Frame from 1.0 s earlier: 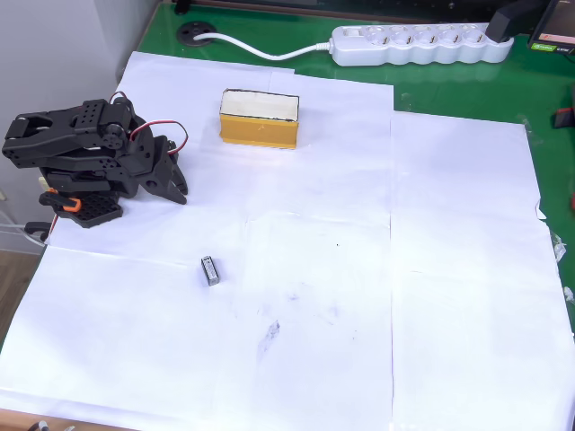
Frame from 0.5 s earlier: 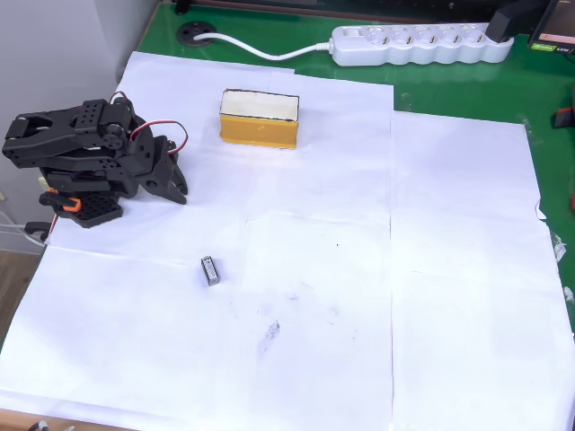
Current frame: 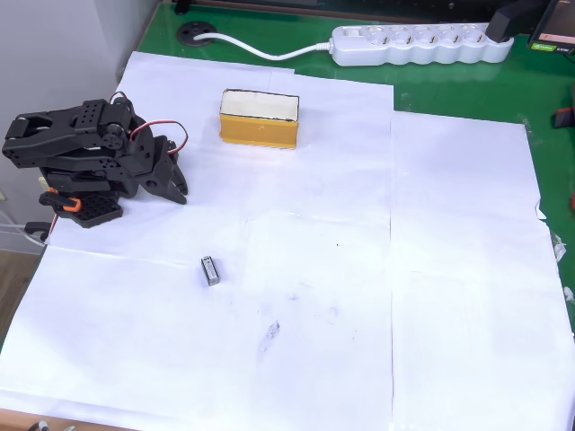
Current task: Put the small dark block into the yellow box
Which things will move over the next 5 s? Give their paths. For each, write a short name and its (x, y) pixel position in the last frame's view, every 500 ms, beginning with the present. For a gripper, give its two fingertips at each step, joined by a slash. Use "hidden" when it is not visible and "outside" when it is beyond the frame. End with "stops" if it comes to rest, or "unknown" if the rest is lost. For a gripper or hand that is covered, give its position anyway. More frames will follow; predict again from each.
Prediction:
small dark block: (210, 271) (210, 271) (210, 271) (210, 271) (210, 271) (210, 271) (210, 271) (208, 272) (211, 249) (217, 212) (232, 161)
black robot gripper: (186, 204)/(187, 194) (187, 187)/(190, 177) (202, 210)/(223, 192) (198, 249)/(226, 226) (196, 270)/(226, 249) (196, 276)/(225, 255) (197, 281)/(225, 261) (200, 278)/(217, 265) (206, 255)/(217, 244) (213, 218)/(223, 208) (229, 169)/(236, 157)

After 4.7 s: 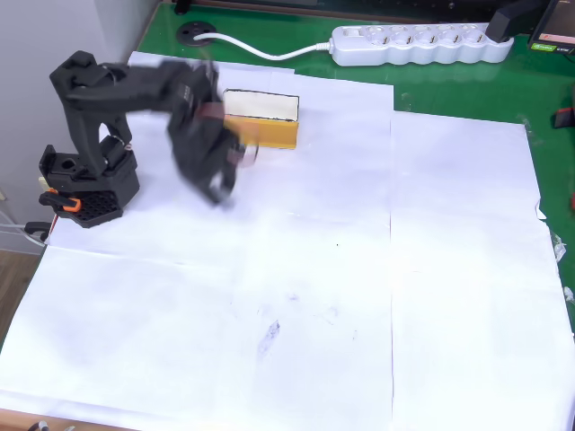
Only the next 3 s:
small dark block: (220, 197) (240, 137) (258, 94) (270, 119) stops
black robot gripper: (217, 204)/(226, 193) (237, 146)/(243, 133) (255, 101)/(258, 86) (261, 109)/(262, 91) (263, 86)/(260, 74) (227, 147)/(226, 136) (190, 207)/(193, 198)

